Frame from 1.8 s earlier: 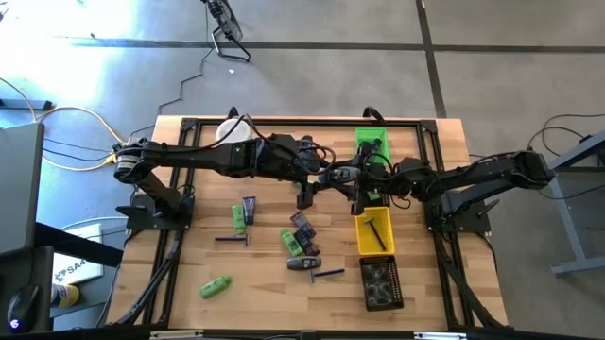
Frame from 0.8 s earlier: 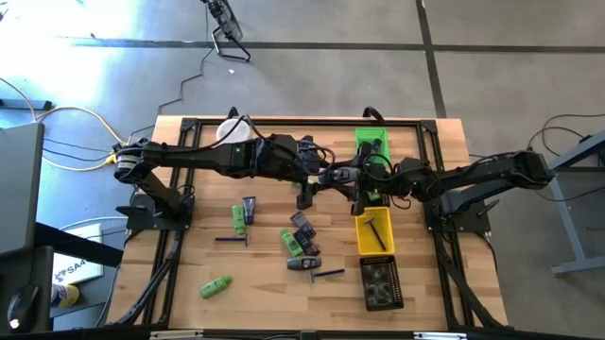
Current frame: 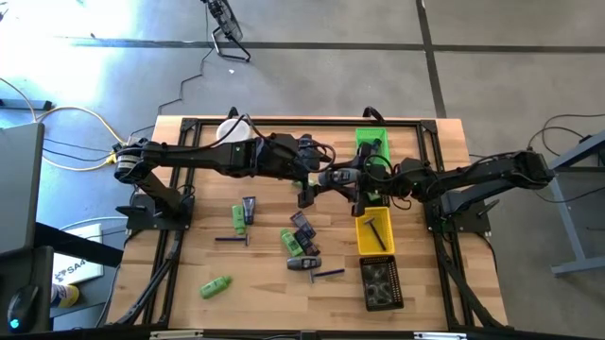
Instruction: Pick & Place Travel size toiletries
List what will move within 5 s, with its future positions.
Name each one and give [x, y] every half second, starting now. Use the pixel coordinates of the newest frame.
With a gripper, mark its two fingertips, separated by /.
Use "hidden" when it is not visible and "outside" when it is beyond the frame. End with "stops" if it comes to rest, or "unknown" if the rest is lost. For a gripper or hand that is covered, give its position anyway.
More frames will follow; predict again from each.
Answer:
gray deodorant bottle: [337, 177] [339, 177] [359, 178] [370, 213] [377, 250] [381, 273] [380, 278] [373, 285] stops
robot's left gripper: [333, 159]/[335, 184] [331, 160]/[332, 187] [319, 168]/[315, 196] [300, 174]/[298, 201] [292, 176]/[290, 202] stops
robot's right gripper: [326, 184]/[328, 168] [327, 181]/[330, 166] [347, 182]/[350, 168] [359, 222]/[359, 208] [366, 258]/[366, 246] [376, 284]/[379, 274] [378, 290]/[383, 277] [377, 286]/[380, 276] [373, 259]/[371, 254] [358, 211]/[358, 206] [355, 205]/[356, 201]

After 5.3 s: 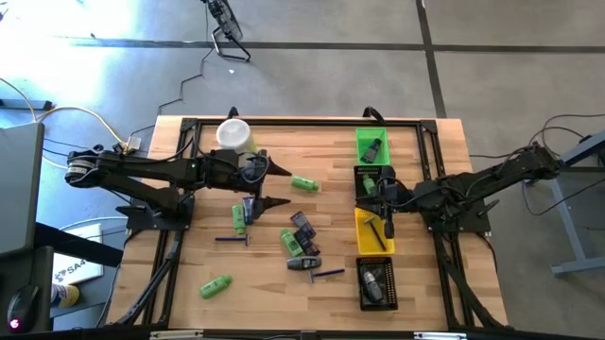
robot's left gripper: [292, 175]/[291, 200] [297, 162]/[301, 182] [289, 165]/[291, 172] [272, 170]/[272, 176] [243, 200]/[244, 206] [228, 220]/[228, 226] [229, 224]/[229, 230] [227, 226]/[226, 236] [226, 233]/[225, 242] [225, 234]/[224, 243] [225, 238]/[224, 241]

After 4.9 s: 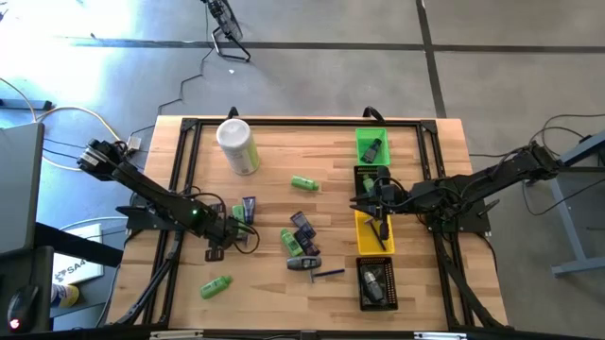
blue disposable razor: [233, 239] [233, 239] hidden hidden [292, 198] [300, 192] [307, 186] [312, 184] [316, 185] [320, 184] [325, 182]
robot's left gripper: [225, 237]/[225, 241] [224, 240]/[224, 241] [230, 248]/[229, 250] [254, 234]/[254, 236] [291, 199]/[291, 201] [308, 186]/[308, 188] [309, 186]/[309, 188] [310, 186]/[310, 188] [316, 188]/[316, 190] [316, 189]/[316, 191] [316, 182]/[316, 193]
robot's right gripper: [350, 205]/[350, 201] [350, 205]/[350, 201] [350, 205]/[350, 201] [350, 205]/[350, 201] [350, 207]/[350, 203] [338, 190]/[340, 182] [318, 192]/[319, 179] [313, 192]/[314, 179] [313, 191]/[314, 183] [313, 188]/[313, 186] [313, 186]/[314, 184]

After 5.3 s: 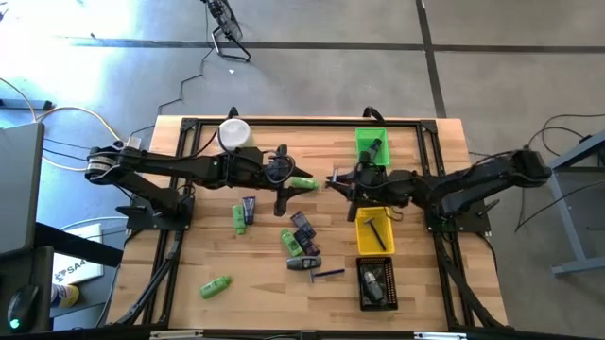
blue disposable razor: [328, 181] [356, 209] [366, 228] [366, 235] stops
robot's left gripper: [313, 177]/[313, 188] [309, 173]/[310, 185] [309, 173]/[310, 185] [308, 174]/[309, 185] [309, 172]/[310, 183] [308, 172]/[310, 183] [308, 172]/[310, 183] [293, 187]/[294, 193] [255, 196]/[257, 200] [232, 199]/[236, 202] [228, 199]/[232, 203]
robot's right gripper: [326, 181]/[327, 179] [362, 206]/[363, 205] [370, 231]/[371, 230] [369, 232]/[372, 226] [361, 211]/[362, 206] [355, 200]/[355, 197] [352, 198]/[352, 197] [351, 194]/[351, 192] stops

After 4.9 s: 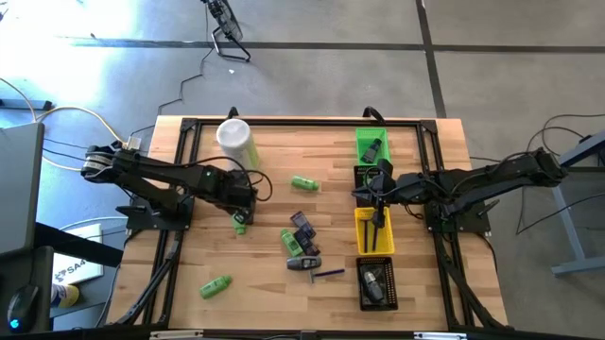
small green bottle: [238, 219] [238, 219] [238, 219] [237, 220] [236, 222] [235, 223] [235, 223] [233, 220] [244, 205] [265, 185] [287, 179]
robot's left gripper: [231, 199]/[234, 202] [221, 197]/[234, 204] [221, 199]/[238, 206] [224, 212]/[239, 220] [226, 217]/[241, 225] [227, 217]/[240, 225] [231, 219]/[239, 224] [230, 218]/[238, 223] [241, 208]/[247, 215] [271, 179]/[272, 190] [294, 177]/[297, 189]
robot's right gripper: [352, 193]/[352, 192] [352, 194]/[352, 192] [353, 194]/[353, 193] [353, 195]/[353, 193] [353, 194]/[353, 193] [352, 194]/[353, 193] [352, 194]/[353, 193] [352, 194]/[353, 193] [351, 193]/[351, 192] [347, 190]/[348, 188] [335, 187]/[336, 185]

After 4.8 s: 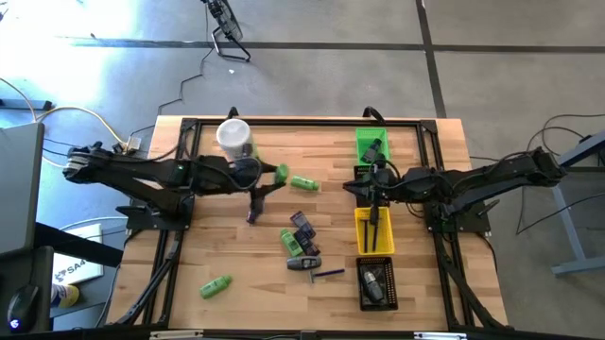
small green bottle: [281, 175] [297, 184] [306, 184] [306, 185] [307, 185] [312, 186] [315, 186] stops
robot's left gripper: [283, 170]/[286, 183] [300, 180]/[302, 192] [309, 182]/[309, 194] [309, 182]/[309, 194] [309, 183]/[309, 195] [317, 185]/[317, 196] stops
robot's right gripper: [343, 186]/[343, 184] [325, 188]/[325, 186] [322, 189]/[322, 187] [320, 193]/[321, 180] [311, 200]/[311, 176] [310, 197]/[311, 174] [310, 199]/[311, 176] [312, 203]/[310, 179] [311, 199]/[310, 182] stops

